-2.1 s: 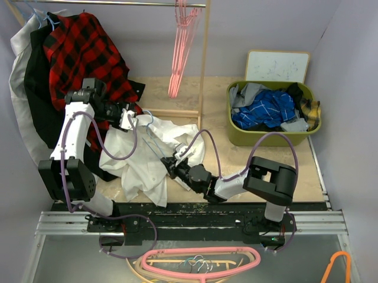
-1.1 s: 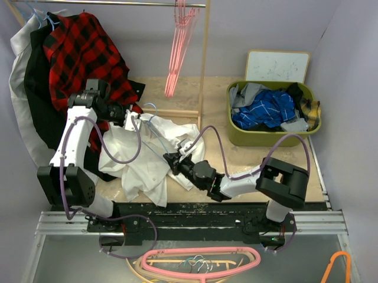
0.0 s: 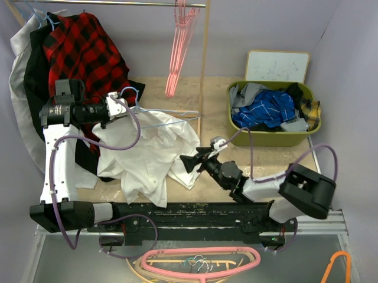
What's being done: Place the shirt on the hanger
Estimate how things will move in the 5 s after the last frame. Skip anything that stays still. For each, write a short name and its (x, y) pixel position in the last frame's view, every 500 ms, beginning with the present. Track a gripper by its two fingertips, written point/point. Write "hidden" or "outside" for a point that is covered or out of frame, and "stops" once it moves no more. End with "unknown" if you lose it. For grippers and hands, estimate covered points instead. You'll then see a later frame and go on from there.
light blue hanger: (144, 116) (144, 116) (144, 116) (146, 122) (147, 125) (146, 123) (146, 123) (147, 122) (144, 120) (139, 116) (141, 116)
robot's left gripper: (128, 113)/(128, 114) (128, 114)/(128, 114) (128, 113)/(128, 113) (128, 118)/(128, 118) (127, 122)/(127, 122) (124, 118)/(124, 118) (125, 119)/(125, 119) (124, 119)/(124, 119) (125, 117)/(125, 117) (125, 118)/(125, 118) (129, 118)/(129, 118)
robot's right gripper: (180, 155)/(195, 148) (165, 143)/(175, 138) (165, 141)/(167, 140) (181, 136)/(181, 136) (194, 123)/(194, 123) (196, 128)/(196, 128) (200, 128)/(200, 128) (203, 123)/(203, 123) (201, 130)/(201, 130) (157, 138)/(157, 138) (135, 131)/(135, 131)

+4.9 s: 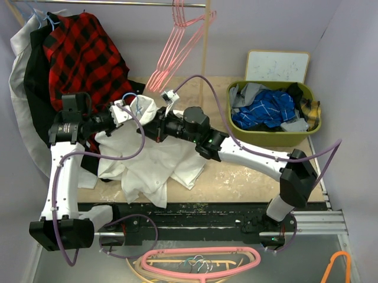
white shirt: (148, 150) (149, 151) (152, 157) (152, 159) (152, 159) (152, 159) (151, 160) (150, 160) (152, 159) (156, 158) (153, 147)
light blue hanger: (141, 117) (142, 122) (147, 138) (148, 142) (149, 143) (149, 145) (150, 145) (150, 144) (150, 132) (153, 124) (138, 102)
robot's left gripper: (129, 119)/(129, 119) (130, 118)/(130, 118) (134, 140)/(134, 140) (134, 140)/(134, 140) (135, 140)/(135, 140) (137, 141)/(137, 142) (138, 140)/(138, 140) (139, 137)/(139, 137) (133, 120)/(133, 145) (55, 98)/(78, 119) outside
robot's right gripper: (137, 130)/(137, 130) (137, 150)/(147, 138) (184, 158)/(196, 135) (188, 160)/(197, 139) (184, 160)/(193, 139) (184, 154)/(184, 153) (182, 159)/(182, 159) (178, 162)/(178, 162) (185, 149)/(185, 149) (189, 143)/(189, 143) (155, 115)/(155, 115)

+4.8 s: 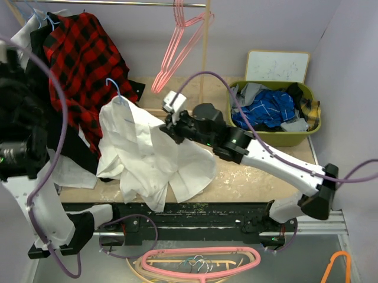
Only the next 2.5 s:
white shirt: (151, 154) (158, 133) (157, 120) (161, 109) (166, 106) (166, 107)
light blue hanger: (130, 116) (152, 77) (144, 60) (146, 43) (154, 38) (150, 42)
bunch of pink hangers: (180, 47) (184, 45) (186, 45) stops
robot's left gripper: outside outside outside outside/(5, 73) outside/(10, 71) (6, 79)/(44, 74)
robot's right gripper: (161, 126)/(161, 126) (167, 97)/(167, 97) (163, 98)/(163, 98) (154, 66)/(154, 66) (163, 57)/(163, 57) (157, 62)/(160, 62)

